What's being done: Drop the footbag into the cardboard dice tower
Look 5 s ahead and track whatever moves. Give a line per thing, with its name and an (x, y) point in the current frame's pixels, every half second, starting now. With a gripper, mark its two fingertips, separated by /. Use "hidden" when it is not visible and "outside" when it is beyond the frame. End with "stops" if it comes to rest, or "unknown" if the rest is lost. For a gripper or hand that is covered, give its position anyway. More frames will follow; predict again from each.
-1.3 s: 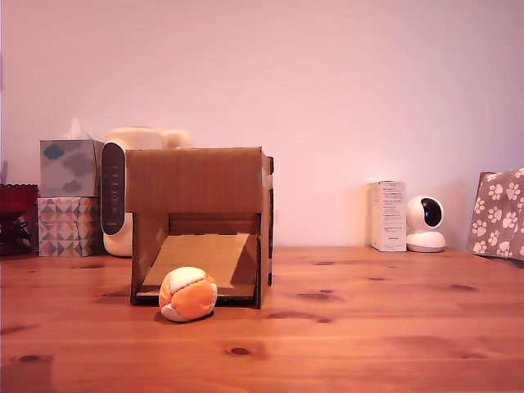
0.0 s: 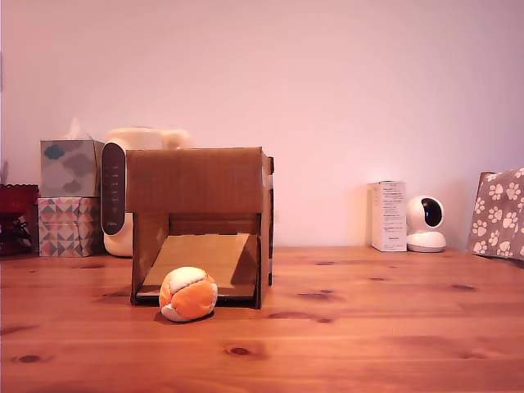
orange and white footbag: (188, 294) (188, 294) (188, 294) (188, 294) (188, 294) (188, 294) (184, 296) (187, 295) (172, 242) (152, 111) (167, 56)
gripper: outside (87, 153)/(88, 153) (128, 205)/(129, 205) (136, 227)/(182, 219) (150, 268)/(201, 268) (162, 281)/(212, 280) (169, 291)/(196, 288) (186, 296)/(195, 295) (181, 246)/(187, 245) (152, 102)/(158, 98) (168, 30)/(173, 27)

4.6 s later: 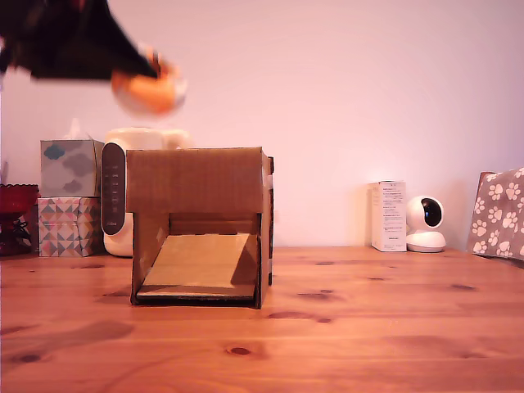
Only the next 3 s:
orange and white footbag: (148, 81) (172, 50) (212, 84) (211, 112) (226, 261) (230, 297) (230, 296)
gripper: (152, 72)/(157, 68) (174, 44)/(180, 41) (217, 74)/(222, 72) (215, 110)/(220, 109) (198, 103)/(221, 97) (182, 81)/(183, 80) (149, 121)/(150, 121)

